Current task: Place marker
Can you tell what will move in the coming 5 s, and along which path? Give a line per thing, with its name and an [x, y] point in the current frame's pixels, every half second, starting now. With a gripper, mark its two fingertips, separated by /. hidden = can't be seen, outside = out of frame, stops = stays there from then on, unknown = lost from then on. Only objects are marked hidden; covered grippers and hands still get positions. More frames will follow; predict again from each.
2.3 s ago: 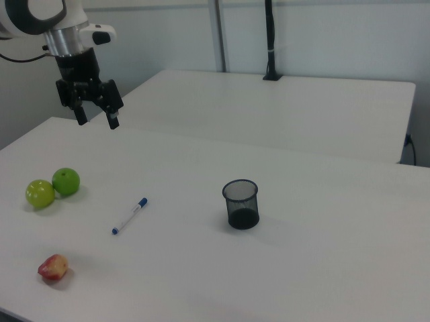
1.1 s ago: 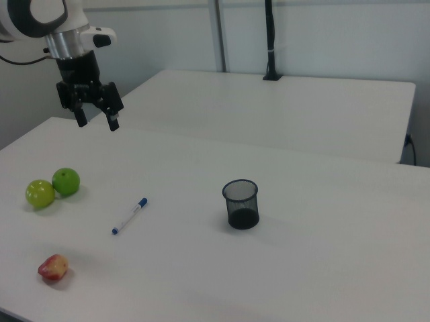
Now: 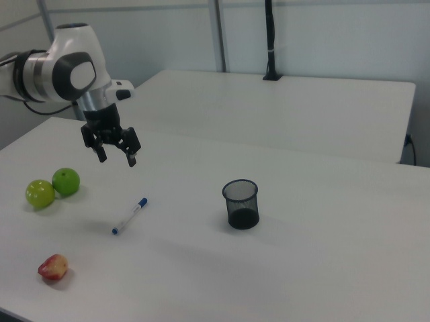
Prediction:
blue and white marker: [130, 216] [130, 216] [130, 216] [130, 216] [130, 216] [130, 216] [131, 216] [131, 215] [124, 189] [117, 164] [114, 143]
gripper: [133, 165]/[106, 161] [138, 189]/[113, 184] [144, 203]/[119, 197] [147, 209]/[123, 203] [147, 214]/[128, 209] [143, 212]/[135, 210] [141, 212]/[136, 211] [141, 212]/[137, 211] [139, 201]/[134, 200] [132, 163]/[127, 162] [124, 138]/[120, 137]

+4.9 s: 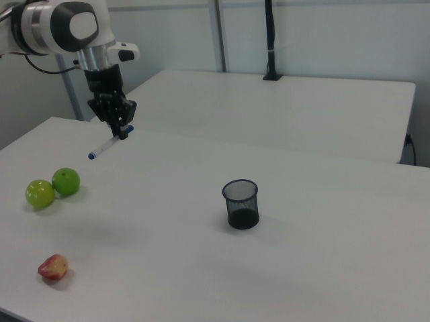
blue and white marker: [111, 142] [132, 146] [170, 150] [200, 145] [220, 143] [232, 149] [236, 161] [241, 172] [243, 181] [243, 188] [242, 194]
gripper: [125, 139]/[120, 138] [140, 141]/[135, 140] [185, 146]/[179, 145] [213, 137]/[208, 136] [233, 131]/[227, 130] [246, 136]/[240, 135] [253, 149]/[248, 148] [254, 162]/[249, 161] [253, 166]/[247, 165] [254, 166]/[246, 165] [260, 166]/[234, 160]

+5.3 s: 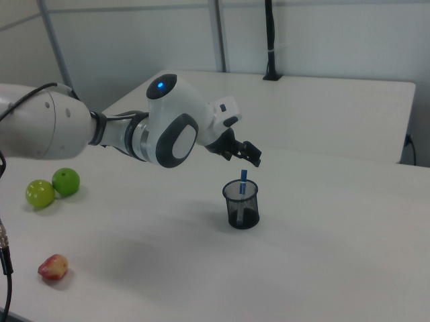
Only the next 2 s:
gripper: [258, 163]/[232, 158] [250, 150]/[224, 145] [198, 131]/[171, 127] [148, 124]/[119, 121] [129, 125]/[99, 121]

